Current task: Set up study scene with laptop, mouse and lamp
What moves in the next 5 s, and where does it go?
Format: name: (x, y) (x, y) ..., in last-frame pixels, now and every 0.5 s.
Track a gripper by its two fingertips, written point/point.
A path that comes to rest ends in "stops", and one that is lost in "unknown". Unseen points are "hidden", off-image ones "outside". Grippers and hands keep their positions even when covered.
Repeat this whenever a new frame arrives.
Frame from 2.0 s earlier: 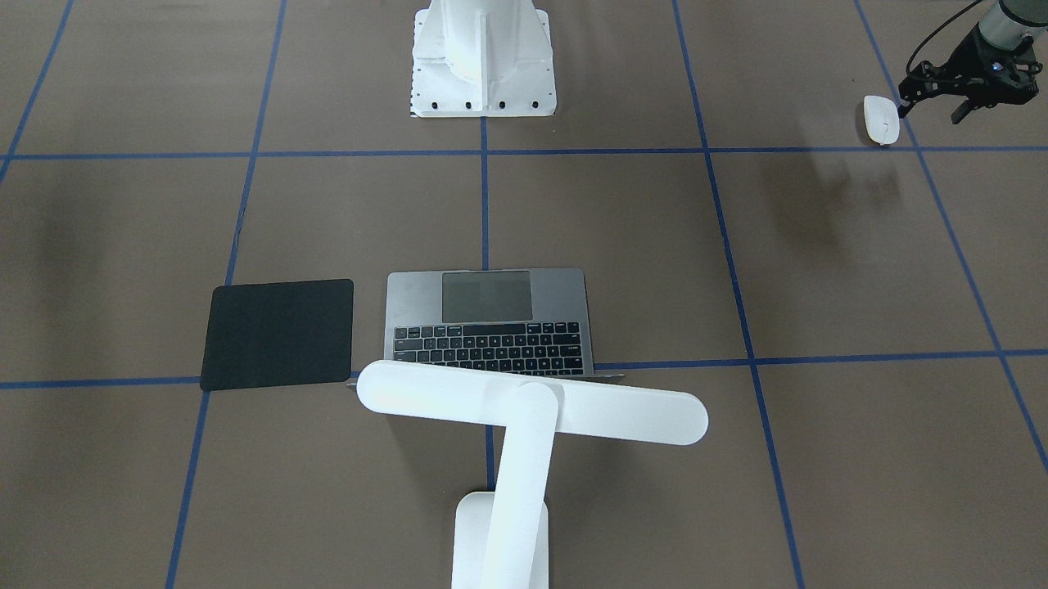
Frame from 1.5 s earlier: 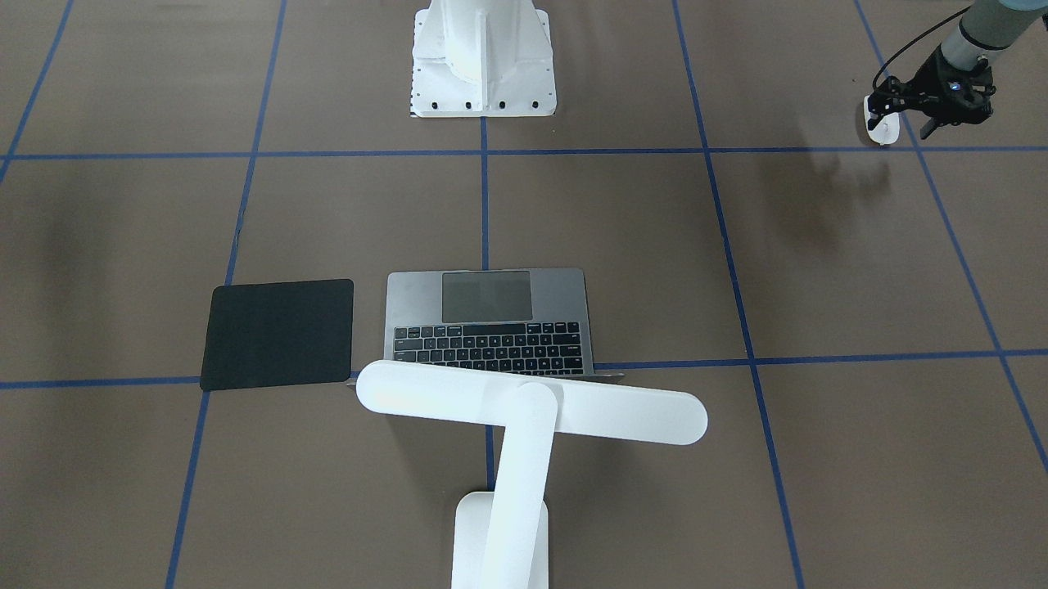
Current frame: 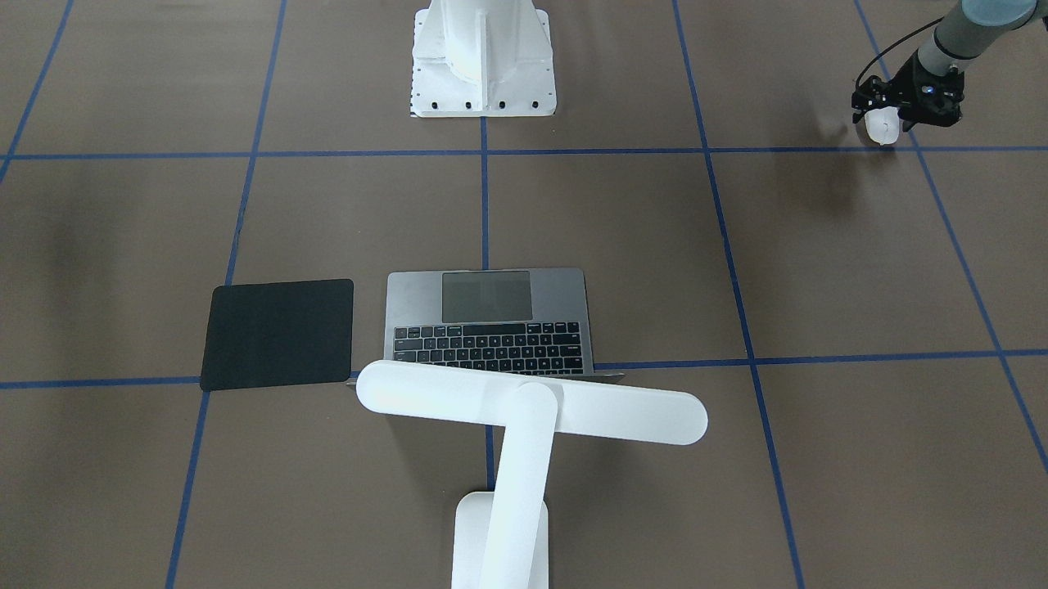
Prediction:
white computer mouse: (881, 119) (880, 119) (878, 119) (847, 125) (792, 136) (737, 146) (641, 173) (513, 213) (385, 253) (341, 276) (314, 295)
robot's left gripper: (904, 128)/(858, 121) (897, 128)/(861, 122) (890, 126)/(861, 121) (860, 129)/(832, 122) (793, 141)/(766, 131) (707, 164)/(678, 153) (617, 182)/(583, 173) (509, 214)/(472, 210) (396, 255)/(356, 256) (340, 287)/(300, 289) (328, 300)/(288, 302)

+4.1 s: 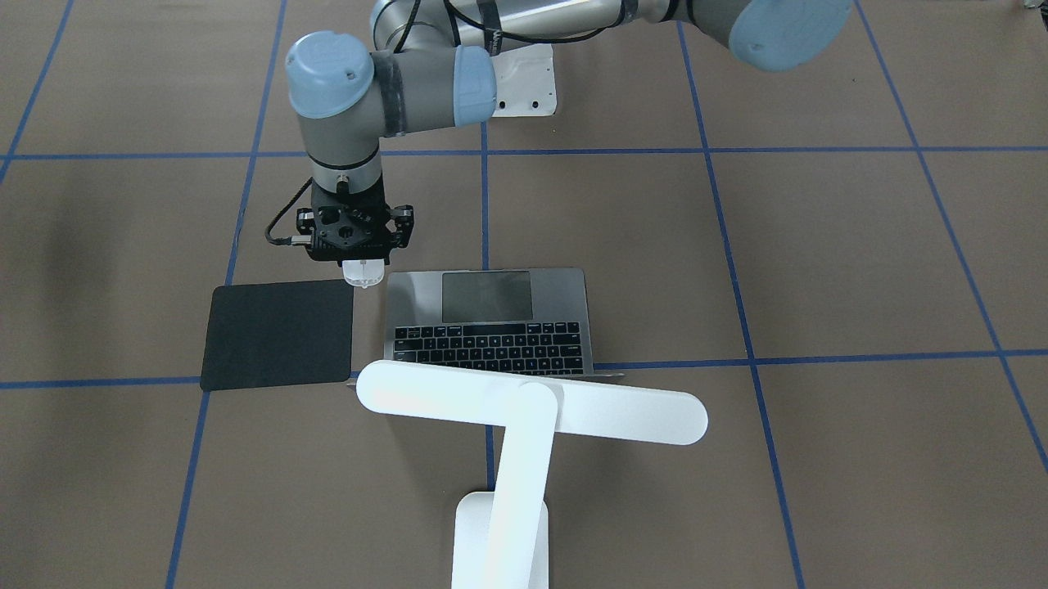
white computer mouse: (364, 260) (336, 279) (309, 298) (306, 306) (308, 312) (309, 319) stops
robot's left gripper: (382, 261)/(343, 262) (336, 291)/(295, 292) (328, 302)/(287, 304) (329, 316)/(289, 316) (330, 321)/(290, 321) (332, 318)/(288, 318) (334, 316)/(278, 316) (358, 310)/(293, 309) (509, 300)/(447, 293) (750, 288)/(689, 270) (1010, 269)/(941, 250)

